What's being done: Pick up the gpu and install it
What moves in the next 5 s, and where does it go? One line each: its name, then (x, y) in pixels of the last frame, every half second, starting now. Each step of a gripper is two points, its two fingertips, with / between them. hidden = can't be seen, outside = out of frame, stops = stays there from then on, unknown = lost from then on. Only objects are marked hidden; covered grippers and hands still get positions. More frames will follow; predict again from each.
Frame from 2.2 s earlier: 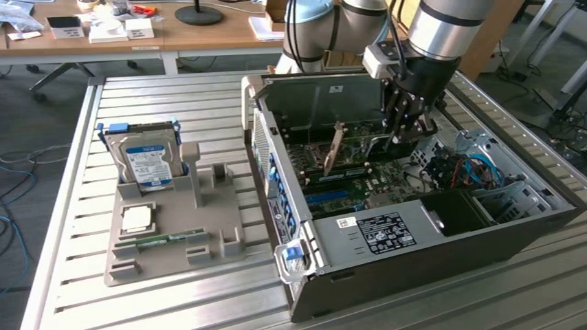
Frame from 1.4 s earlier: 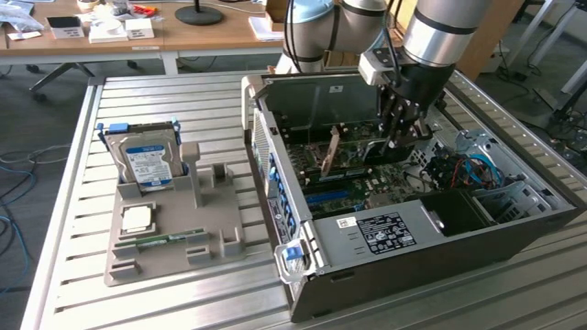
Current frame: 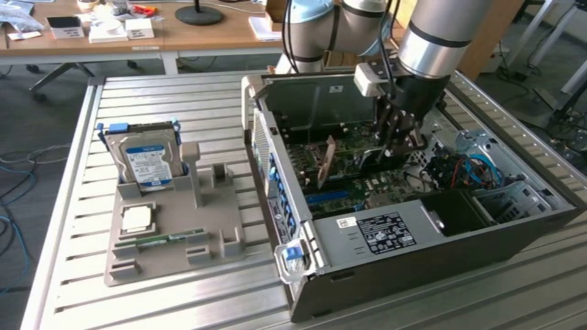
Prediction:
graphics card with metal bracket: (368, 160) (365, 162) (363, 163) (361, 164) (359, 165) (358, 165) (357, 165) stops
gripper: (379, 153)/(383, 160) (374, 156)/(378, 163) (372, 157)/(376, 164) (372, 156)/(375, 163) (369, 157)/(373, 164) (369, 157)/(372, 164) (367, 157)/(370, 165) stops

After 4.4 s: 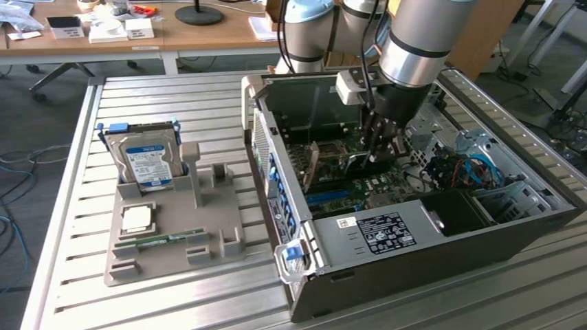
graphics card with metal bracket: (353, 166) (352, 166) (352, 167) (351, 168) (349, 169) (348, 171) (347, 172) (346, 174) stops
gripper: (364, 158)/(368, 165) (363, 158)/(366, 166) (362, 158)/(366, 166) (362, 158)/(365, 166) (360, 161)/(364, 168) (359, 163)/(362, 170) (358, 164)/(362, 171) (358, 165)/(361, 173) stops

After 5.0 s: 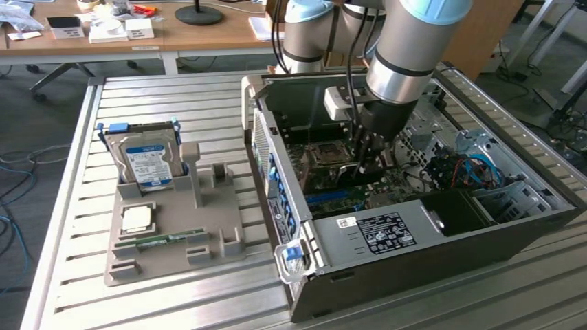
graphics card with metal bracket: (343, 176) (342, 177) (341, 179) (340, 180) (339, 181) (338, 181) stops
gripper: (355, 169)/(358, 176) (354, 170)/(357, 177) (352, 171)/(355, 178) (350, 171)/(354, 179) (350, 172)/(353, 179) (349, 172)/(352, 180) (348, 172)/(351, 180) (346, 174)/(350, 181) stops

